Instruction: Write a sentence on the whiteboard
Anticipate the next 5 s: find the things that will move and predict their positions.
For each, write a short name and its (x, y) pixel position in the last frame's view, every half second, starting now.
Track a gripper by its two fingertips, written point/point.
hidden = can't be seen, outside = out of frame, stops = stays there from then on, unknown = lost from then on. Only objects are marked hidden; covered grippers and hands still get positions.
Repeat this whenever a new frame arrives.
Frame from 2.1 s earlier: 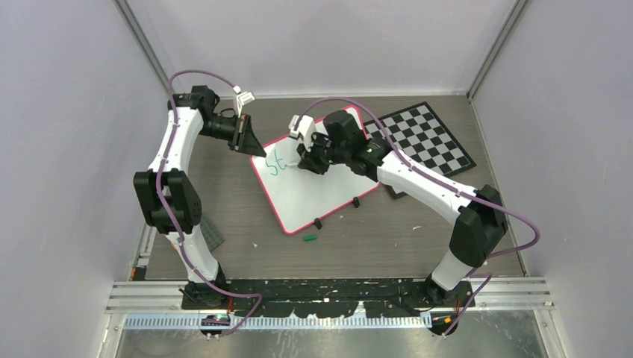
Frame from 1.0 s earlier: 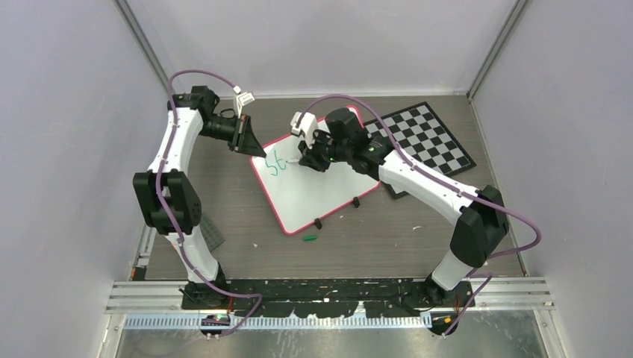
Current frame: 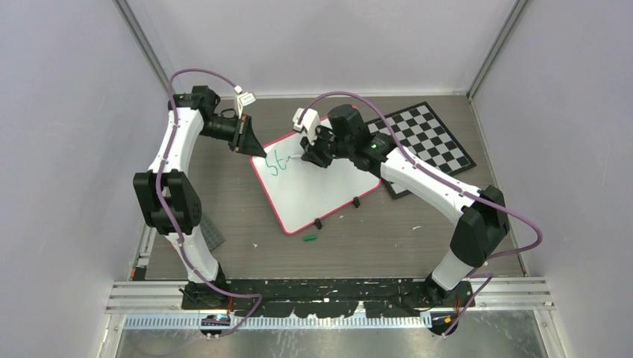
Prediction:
white marker with green tip: (304, 157) (302, 158) (300, 159) (299, 160) (305, 161) (309, 160) (307, 155) (307, 151) (309, 156) (313, 166) (309, 162)
robot's right gripper: (304, 156)/(305, 153) (302, 151)/(303, 148) (299, 151)/(301, 148) (300, 158)/(301, 156) (307, 163)/(308, 161) (309, 160)/(310, 158) (308, 154)/(309, 151) (308, 149)/(309, 146) (310, 152)/(311, 149) (313, 169)/(315, 166) (309, 162)/(310, 160)

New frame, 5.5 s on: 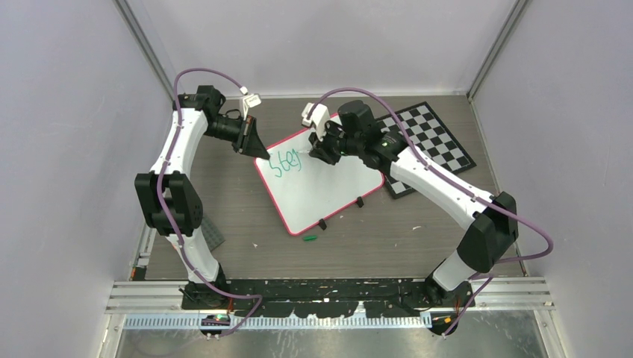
white marker with green tip: (312, 153) (310, 154) (311, 151) (315, 155) (313, 158) (312, 157) (314, 155) (326, 150) stops
robot's right gripper: (311, 153)/(312, 150) (309, 152)/(310, 150) (312, 149)/(313, 146) (316, 155)/(318, 152) (314, 157)/(315, 155) (311, 159)/(312, 156) (312, 155)/(313, 153) (325, 149)/(326, 147) stops

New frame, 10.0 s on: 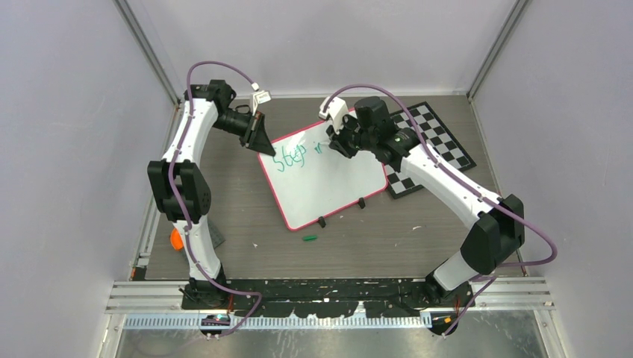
white marker with green tip: (331, 145) (334, 142) (339, 153) (339, 147) (338, 144) (337, 144) (340, 143) (340, 139) (340, 141) (343, 149) (347, 148)
robot's right gripper: (332, 144)/(334, 142) (335, 141)/(336, 139) (340, 153)/(341, 151) (340, 148)/(341, 146) (338, 142)/(340, 140) (338, 144)/(340, 142) (343, 141)/(344, 139) (341, 138)/(343, 136) (340, 138)/(342, 136) (344, 149)/(346, 147) (348, 148)/(350, 146)

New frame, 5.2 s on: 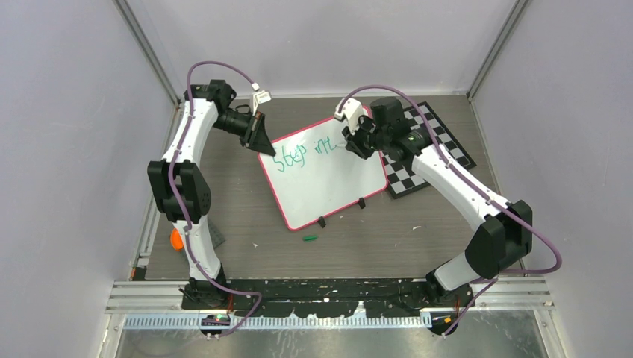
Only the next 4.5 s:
white marker with green tip: (348, 147) (348, 141) (347, 144) (352, 143) (354, 139) (349, 140) (348, 142) (353, 145) (359, 154) (358, 167)
robot's left gripper: (276, 153)/(276, 153) (276, 153)/(277, 153) (276, 153)/(277, 153) (276, 153)/(277, 153) (276, 153)/(277, 153) (276, 153)/(277, 153) (276, 153)/(278, 155) (273, 142)/(280, 149) (246, 136)/(264, 142) (250, 155)/(267, 158)
robot's right gripper: (348, 146)/(350, 144) (349, 140)/(351, 138) (348, 141)/(349, 139) (354, 146)/(356, 144) (354, 137)/(356, 134) (348, 138)/(350, 136) (346, 145)/(348, 143) (351, 142)/(353, 140) (363, 149)/(365, 147) (349, 173)/(350, 170)

